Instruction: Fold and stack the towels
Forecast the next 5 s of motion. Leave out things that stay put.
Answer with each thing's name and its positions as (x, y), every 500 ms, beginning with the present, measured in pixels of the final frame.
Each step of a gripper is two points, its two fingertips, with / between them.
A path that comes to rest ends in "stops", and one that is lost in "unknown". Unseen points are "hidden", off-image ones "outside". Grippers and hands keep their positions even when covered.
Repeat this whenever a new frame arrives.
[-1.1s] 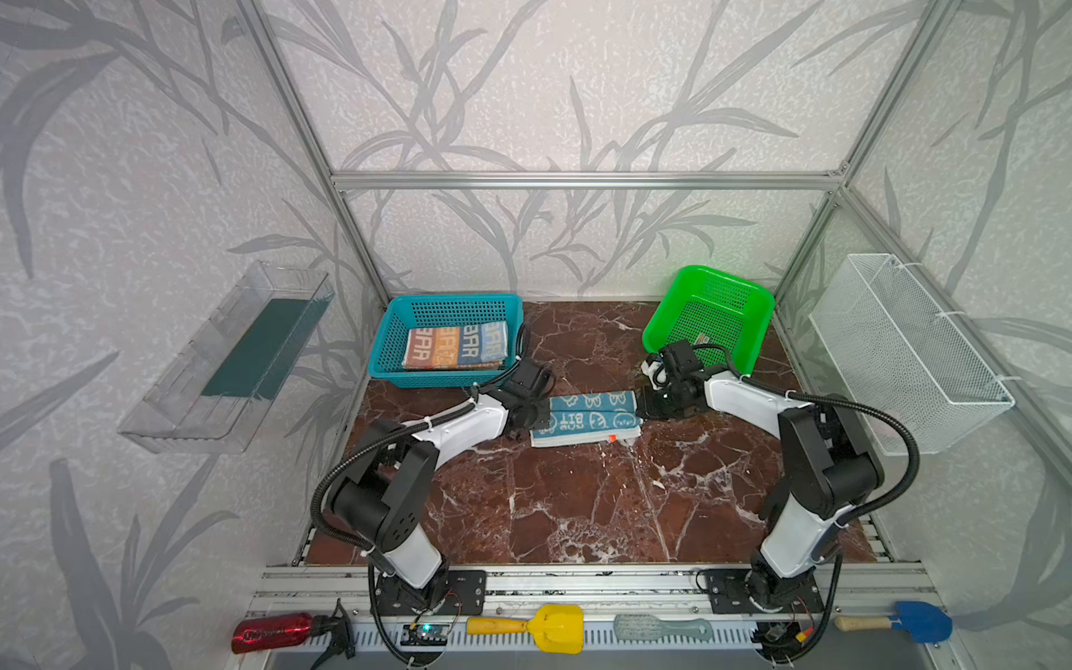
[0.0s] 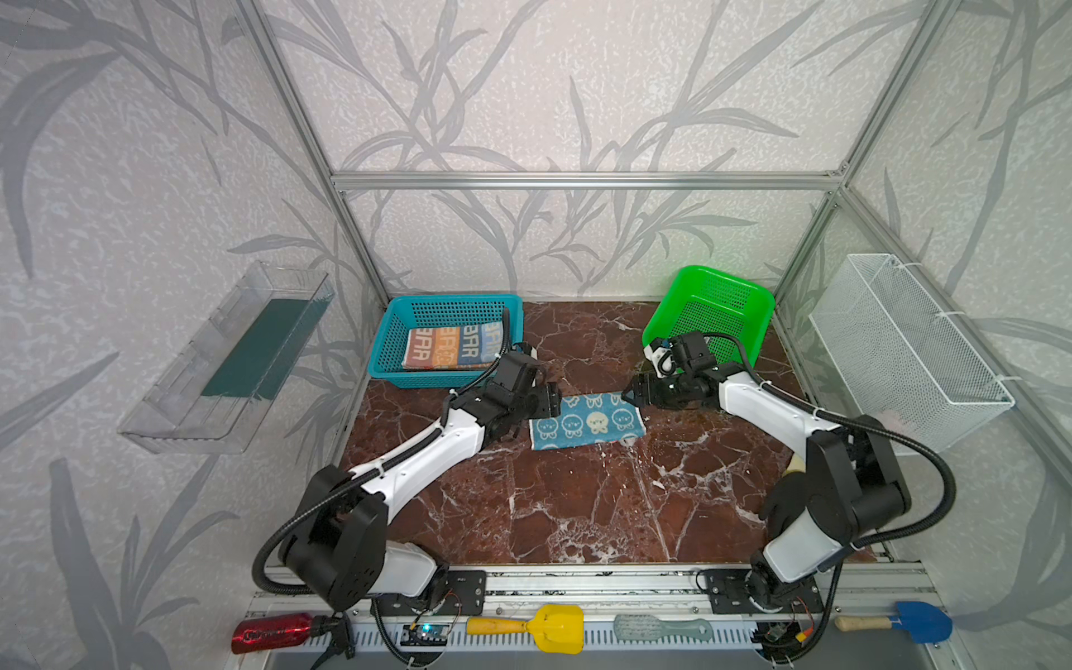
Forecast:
blue patterned towel: (586, 420) (586, 420) (586, 420) (586, 420) (586, 420) (585, 417) (583, 416) (556, 379) (527, 341) (507, 323) (487, 326)
robot's left gripper: (530, 399)/(560, 396) (544, 431)/(573, 419) (539, 435)/(570, 425) (515, 422)/(555, 415) (527, 431)/(563, 425) (542, 423)/(560, 420) (549, 419)/(551, 419) (552, 362)/(554, 362) (524, 320)/(526, 320) (486, 303)/(489, 304) (458, 314)/(460, 313)
robot's right gripper: (622, 397)/(648, 400) (605, 413)/(631, 421) (605, 417)/(632, 426) (611, 394)/(643, 397) (609, 414)/(642, 415) (598, 410)/(631, 414) (596, 409)/(628, 413) (595, 390)/(625, 394) (588, 362)/(617, 364) (568, 352)/(596, 353) (549, 343)/(577, 341)

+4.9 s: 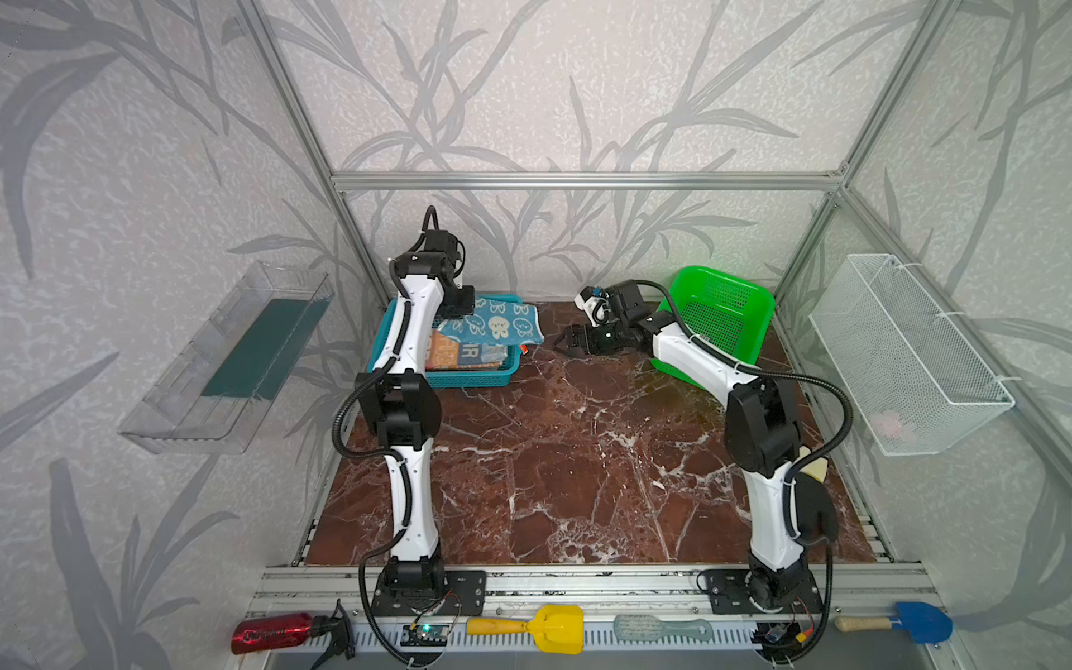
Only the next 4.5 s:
blue patterned towel: (491, 323) (474, 335) (465, 340) (464, 340) (460, 341) stops
robot's left gripper: (462, 314)/(464, 314) (450, 320)/(452, 320) (444, 327)/(446, 327) (439, 328)/(441, 328) (427, 329)/(434, 329) (411, 328)/(445, 326) (417, 315)/(457, 310) (407, 345)/(451, 333) (404, 414)/(446, 400) (413, 403)/(454, 393)
robot's right gripper: (553, 346)/(581, 345) (546, 346)/(574, 344) (546, 348)/(573, 347) (546, 351)/(573, 350) (545, 354)/(572, 353) (546, 361)/(574, 360) (557, 356)/(586, 351) (665, 360)/(709, 359) (692, 402)/(737, 399) (696, 402)/(739, 400)

